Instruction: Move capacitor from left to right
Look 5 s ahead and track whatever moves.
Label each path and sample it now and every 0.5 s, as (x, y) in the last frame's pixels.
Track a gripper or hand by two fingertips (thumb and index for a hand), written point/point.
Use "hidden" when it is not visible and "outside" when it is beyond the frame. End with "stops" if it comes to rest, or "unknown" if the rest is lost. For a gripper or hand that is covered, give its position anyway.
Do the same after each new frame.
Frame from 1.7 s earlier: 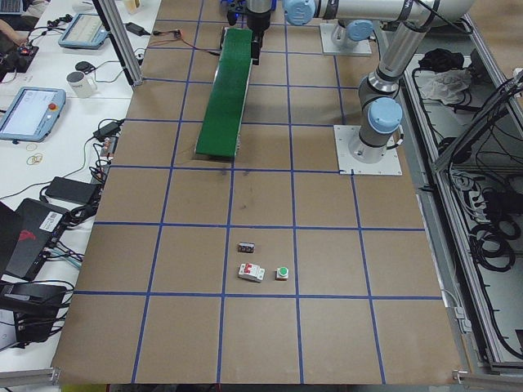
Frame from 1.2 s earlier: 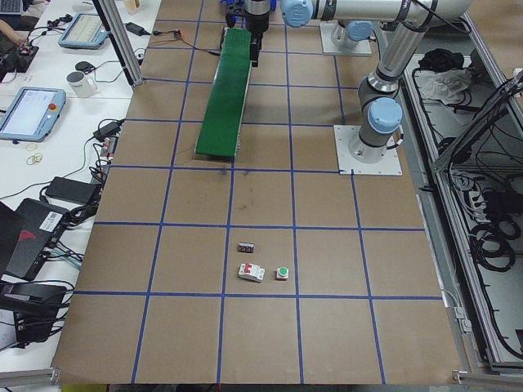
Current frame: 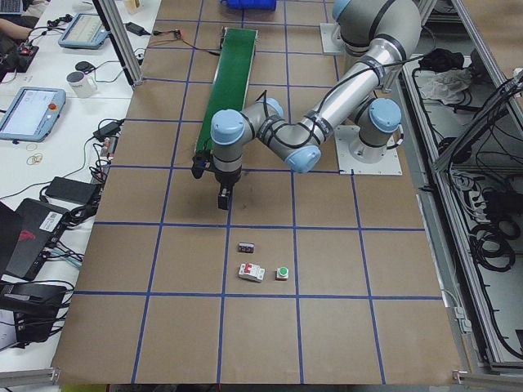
dark cylindrical capacitor: (246, 247) (246, 247) (246, 247) (246, 247) (246, 247) (245, 245) (244, 240) (243, 235) (227, 190) (220, 154) (220, 129)
robot's left gripper: (225, 208)/(231, 185) (222, 226)/(230, 205) (230, 243)/(237, 220) (238, 252)/(243, 229) (241, 255)/(245, 232) (242, 254)/(245, 234) (243, 250)/(244, 242) (241, 245)/(242, 237) (221, 194)/(224, 186) (211, 145)/(215, 139) (216, 123)/(219, 117)

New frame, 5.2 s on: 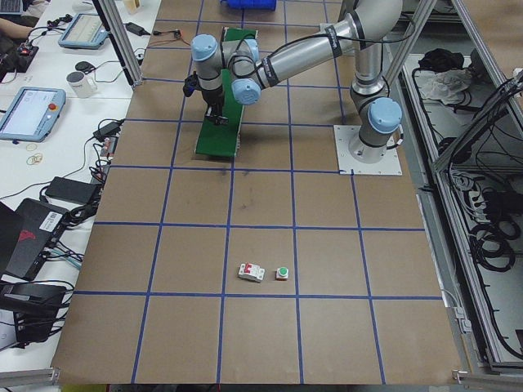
dark cylindrical capacitor: (220, 120) (218, 123) (217, 126) (215, 125) (217, 116) (218, 111) (220, 104) (222, 96) (223, 88) (225, 81) (226, 75)
human hand: outside outside outside outside outside outside outside outside (8, 163)/(14, 161) (11, 167)/(21, 163) (15, 171)/(27, 164)
robot's left gripper: (217, 124)/(220, 118) (219, 131)/(221, 125) (219, 131)/(220, 125) (203, 131)/(206, 118) (216, 112)/(219, 95) (241, 74)/(242, 57) (251, 53)/(252, 37) (239, 57)/(241, 41) stops
robot's right gripper: outside outside (249, 9)/outside (245, 10)/(246, 0) (243, 13)/(244, 3) (242, 17)/(242, 7) (241, 23)/(241, 14) (239, 31)/(239, 22) (236, 36)/(237, 28) stops

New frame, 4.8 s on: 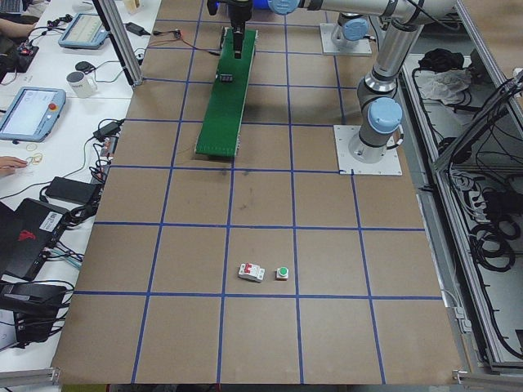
dark cylindrical capacitor: (226, 78) (227, 71) (229, 65) (230, 59) (231, 53) (232, 48) (234, 42) hidden hidden hidden hidden
robot's right gripper: (235, 35)/(236, 29) (235, 35)/(236, 29) (235, 36)/(237, 30) (235, 37)/(237, 31) (236, 39)/(239, 34) (236, 43)/(239, 37) (237, 44)/(239, 38) (237, 38)/(238, 35) (234, 5)/(234, 1) outside outside

